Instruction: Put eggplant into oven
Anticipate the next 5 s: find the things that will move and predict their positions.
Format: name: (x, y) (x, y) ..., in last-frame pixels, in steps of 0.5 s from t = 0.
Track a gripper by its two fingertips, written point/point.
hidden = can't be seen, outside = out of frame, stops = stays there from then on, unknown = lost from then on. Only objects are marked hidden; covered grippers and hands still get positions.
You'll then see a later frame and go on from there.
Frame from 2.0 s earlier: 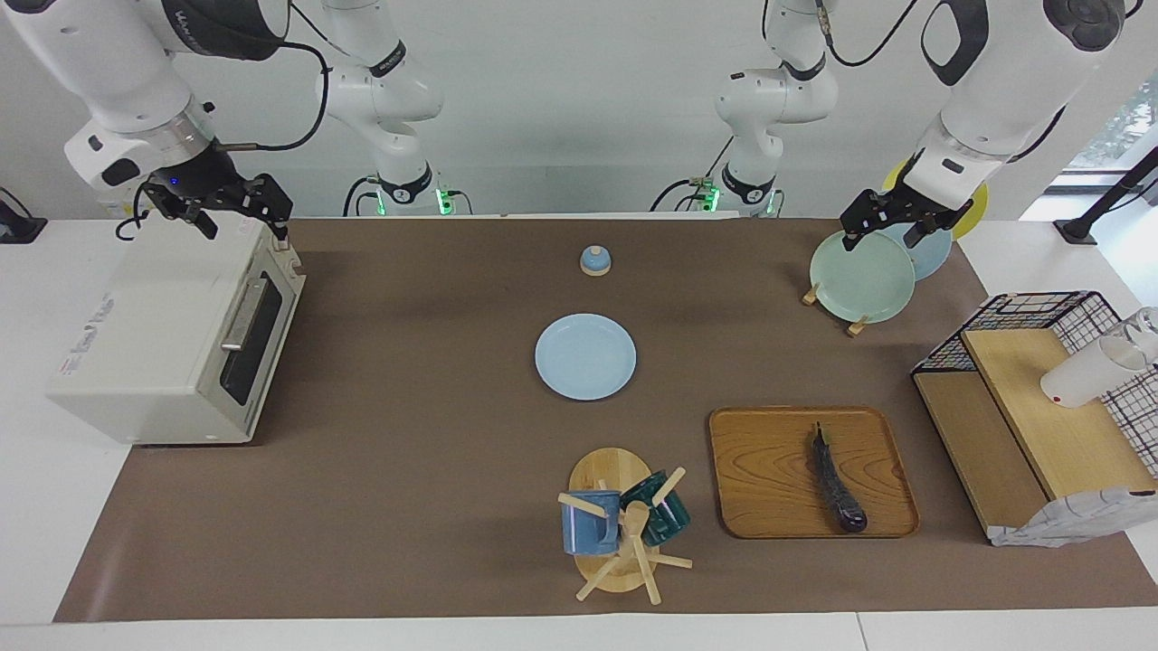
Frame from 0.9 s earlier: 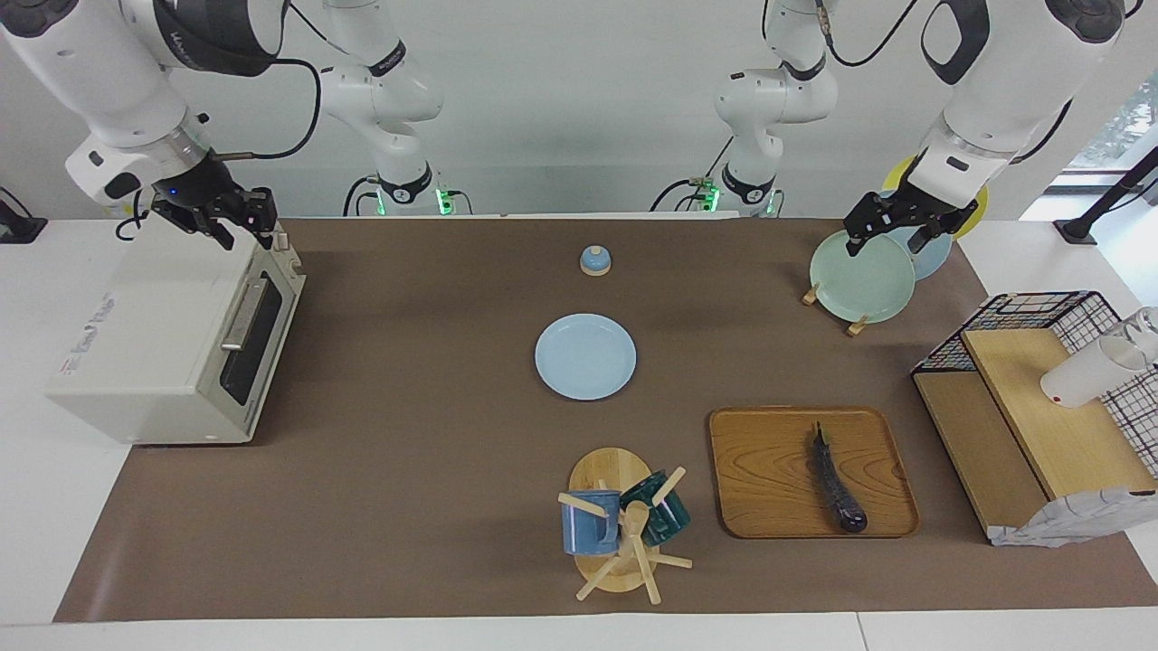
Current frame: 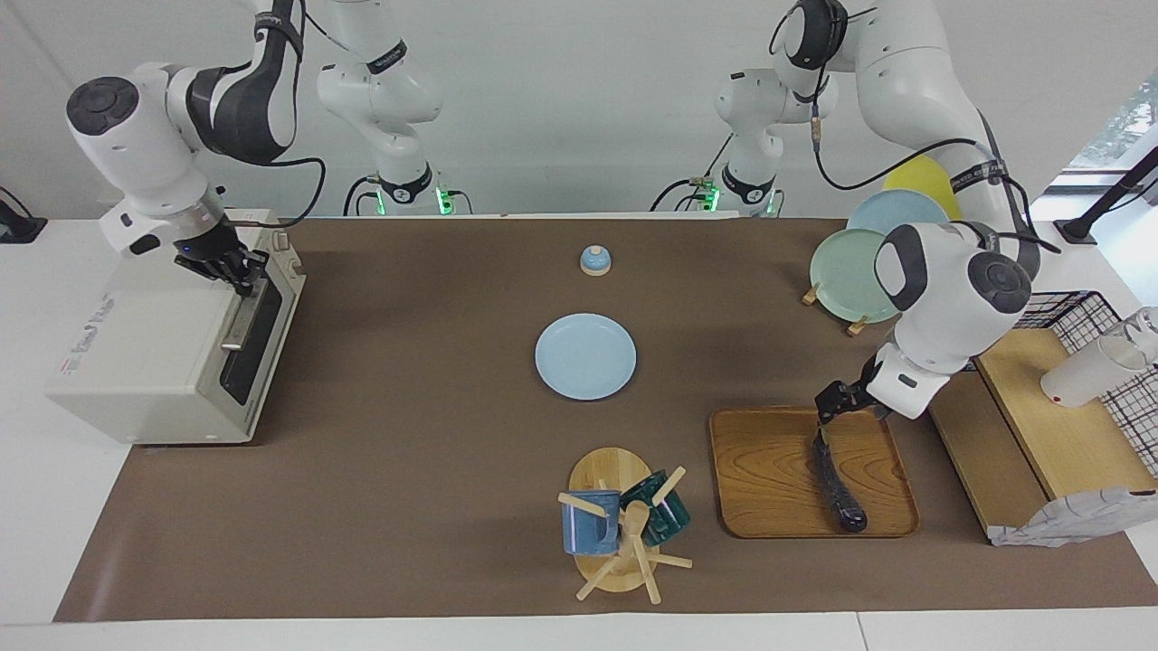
dark purple eggplant: (836, 483) (836, 483) (836, 483) (829, 483) (825, 434) (722, 373) (626, 351) (585, 357) stops
oven door with glass window: (257, 336) (274, 339) (293, 351) (310, 364) stops
robot's left gripper: (828, 420)/(878, 415) (810, 468)/(858, 464) (798, 471)/(841, 470) (812, 469)/(826, 469) (806, 402)/(820, 401) (679, 328)/(692, 326) (584, 340)/(596, 339) (576, 351)/(592, 350) (637, 350)/(686, 344) (772, 346)/(824, 343) (847, 311)/(902, 308)
robot's right gripper: (246, 291)/(246, 291) (301, 307)/(301, 307) (356, 346)/(357, 346) (368, 358)/(368, 358) (380, 357)/(380, 358) (411, 350)/(427, 353) (408, 349)/(428, 353) (401, 346)/(435, 353) (441, 345)/(477, 347) (573, 316)/(603, 316) (629, 346)/(654, 347)

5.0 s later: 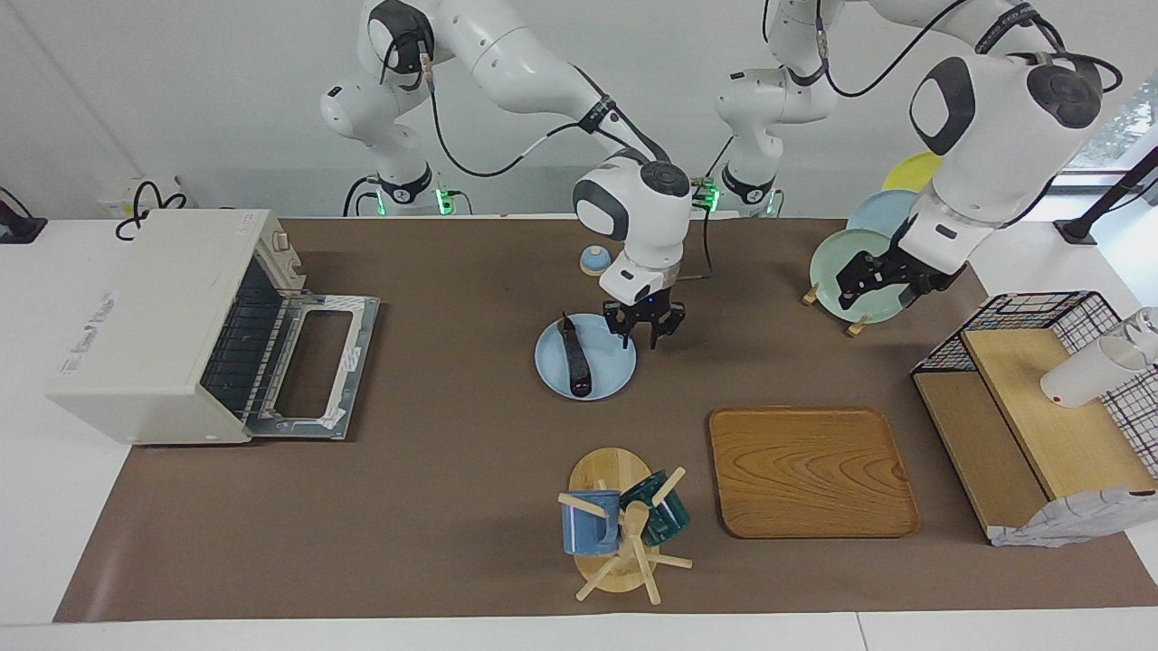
dark purple eggplant: (575, 358) (575, 358) (570, 330) (470, 319) (330, 312) (277, 315) (242, 325) (268, 327) stops
light blue plate: (586, 356) (586, 356) (576, 337) (477, 324) (342, 311) (290, 316) (257, 330) stops
robot's left gripper: (848, 306)/(903, 303) (848, 270)/(905, 267) (835, 262)/(893, 261) (841, 254)/(900, 252) stops
robot's right gripper: (626, 348)/(652, 348) (621, 347)/(639, 347) (621, 340)/(622, 340) (554, 329)/(556, 330) (386, 313)/(387, 313) (304, 322)/(305, 322) (298, 325)/(309, 326) (348, 330)/(354, 329) (376, 372)/(376, 372) (379, 373)/(379, 373) (367, 369)/(368, 369)

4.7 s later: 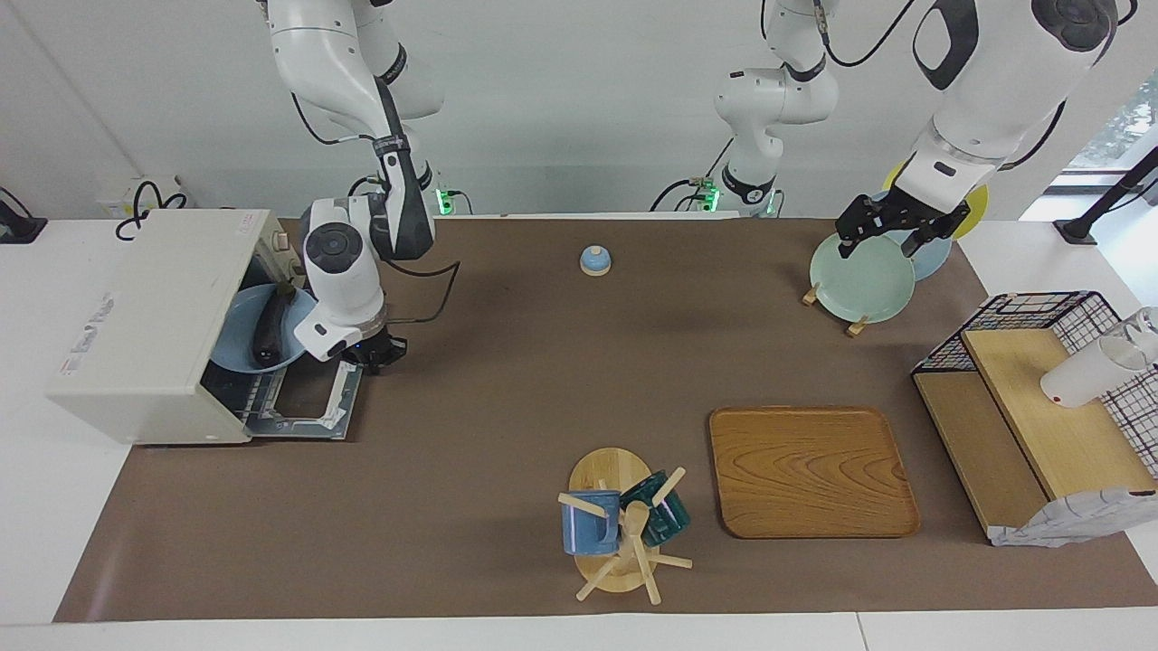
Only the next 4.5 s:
oven door with glass window: (315, 365) (304, 359) (274, 344) (257, 336) stops
robot's right gripper: (375, 371)/(375, 371) (364, 364)/(364, 363) (276, 316)/(276, 316) (233, 269)/(235, 269) (228, 243)/(263, 240) (218, 239)/(286, 240) stops

